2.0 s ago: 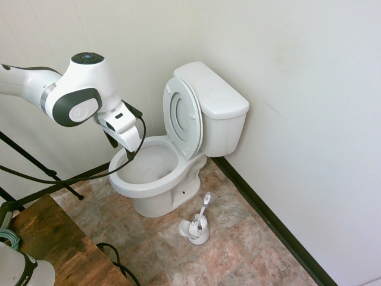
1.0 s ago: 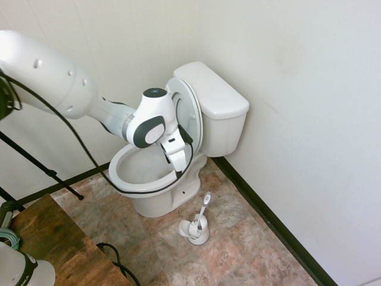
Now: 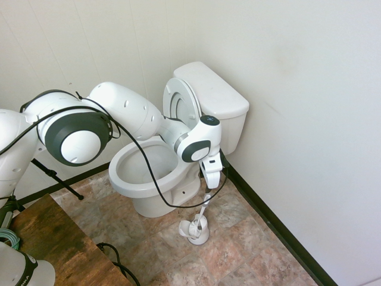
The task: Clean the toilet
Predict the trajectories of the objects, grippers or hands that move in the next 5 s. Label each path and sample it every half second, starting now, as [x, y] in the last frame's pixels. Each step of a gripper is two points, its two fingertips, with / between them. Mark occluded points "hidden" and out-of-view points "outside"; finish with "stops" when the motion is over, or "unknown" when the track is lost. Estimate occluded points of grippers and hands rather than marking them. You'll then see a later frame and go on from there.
white toilet brush: [200, 216] [200, 216] [200, 216] [200, 216] [200, 216] [200, 216] [200, 216] [199, 217] [196, 220] [193, 218] [192, 204]
robot gripper: [208, 193]/[202, 177] [208, 198]/[203, 182] [208, 205]/[205, 190] [208, 205]/[205, 192] [207, 206]/[206, 193] [207, 206]/[206, 195] [207, 207]/[206, 199] [206, 208]/[205, 203] [198, 214]/[197, 209] [195, 210]/[194, 205] [192, 192]/[191, 187]

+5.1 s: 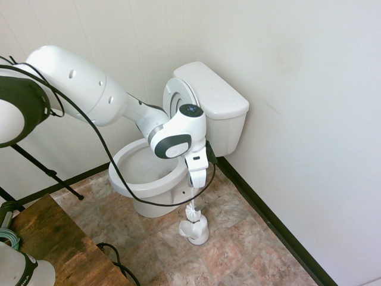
white toilet brush: [192, 200] [186, 181] [164, 148] [150, 139] [148, 141] [151, 146] [153, 146] [154, 149] [155, 148] [151, 149] [145, 154]
robot gripper: [192, 187]/[190, 182] [183, 166]/[181, 161] [157, 132]/[155, 128] [141, 124]/[139, 121] [139, 126]/[138, 124] [144, 132]/[142, 129] [145, 132]/[143, 129] [145, 136]/[144, 133] [144, 136]/[143, 133] [136, 136]/[136, 133] [128, 140]/[128, 137]

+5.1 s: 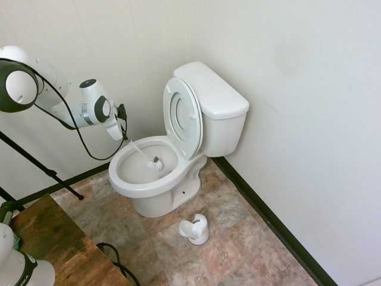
white toilet brush: [145, 154] [141, 161] [147, 166] [153, 163] [158, 154] [160, 150] [154, 146] [152, 141] [157, 141] [168, 152] [183, 166]
robot gripper: [127, 141]/[127, 138] [126, 148]/[126, 145] [134, 154]/[135, 151] [143, 151]/[145, 148] [150, 143]/[152, 140] [152, 137]/[154, 135] [145, 132]/[147, 130] [140, 126]/[142, 123] [143, 126]/[146, 122] [157, 136]/[159, 132] [173, 149]/[175, 146]

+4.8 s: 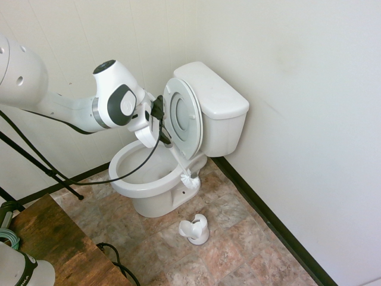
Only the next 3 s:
white toilet brush: [179, 161] [190, 173] [186, 187] [181, 198] [185, 204] [189, 210] [193, 216]
robot gripper: [168, 145]/[171, 141] [180, 157]/[182, 153] [176, 170]/[179, 167] [173, 184]/[176, 180] [179, 191]/[181, 187] [185, 198]/[187, 194] [192, 204]/[193, 200]

